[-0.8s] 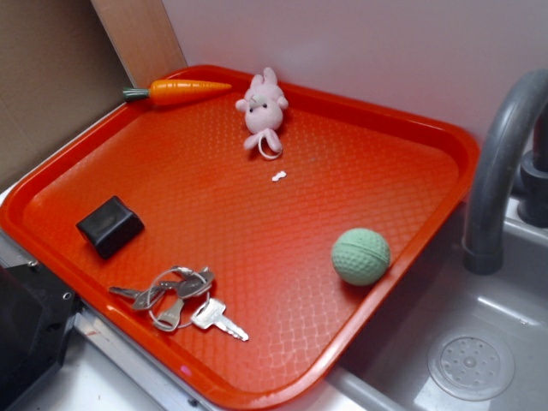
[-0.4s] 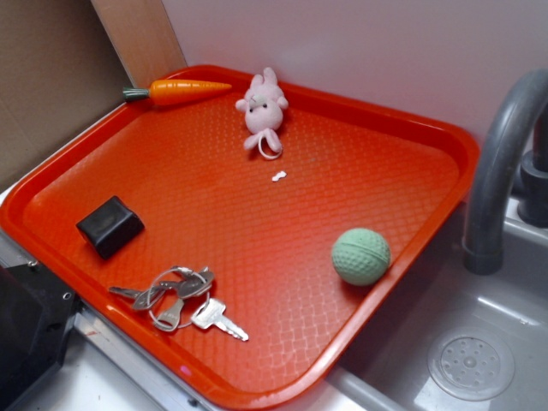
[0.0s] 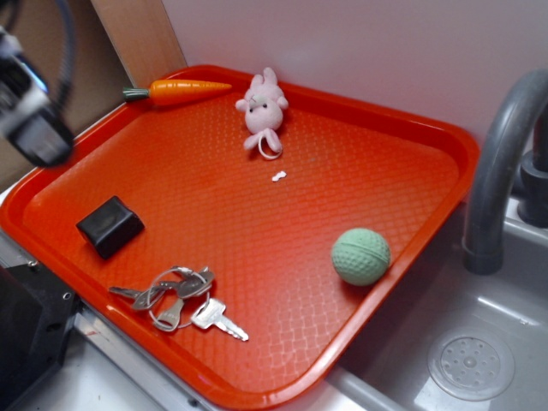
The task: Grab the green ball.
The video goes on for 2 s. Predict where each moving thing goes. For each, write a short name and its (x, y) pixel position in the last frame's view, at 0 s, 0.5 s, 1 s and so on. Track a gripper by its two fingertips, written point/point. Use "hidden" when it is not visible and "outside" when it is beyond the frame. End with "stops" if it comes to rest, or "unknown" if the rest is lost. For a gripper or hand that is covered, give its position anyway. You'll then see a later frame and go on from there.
robot's right gripper: (55, 108)/(69, 151) (159, 150)/(155, 225) (209, 167)/(212, 242) (335, 193)/(344, 261) (360, 244)/(365, 291)

